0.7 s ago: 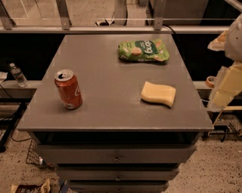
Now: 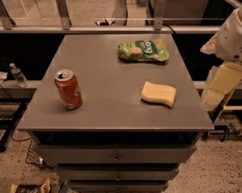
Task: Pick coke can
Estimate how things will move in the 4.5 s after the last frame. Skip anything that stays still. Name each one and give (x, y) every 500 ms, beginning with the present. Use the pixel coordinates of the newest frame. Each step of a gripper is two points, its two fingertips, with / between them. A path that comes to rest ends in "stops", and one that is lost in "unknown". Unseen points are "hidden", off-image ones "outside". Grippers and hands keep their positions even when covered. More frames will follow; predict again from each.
red coke can: (68, 90) (68, 90) (68, 90) (68, 90) (68, 90) (68, 90) (68, 90) (68, 88) (66, 82) (65, 74)
robot gripper: (205, 108)/(201, 50) (164, 110)/(164, 56) (124, 112)/(127, 61) (112, 106)/(119, 57) (102, 108)/(110, 63) (90, 105)/(95, 64) (77, 102)/(81, 65) (67, 97)/(71, 66) (64, 90)/(68, 65) (63, 81)/(67, 59)

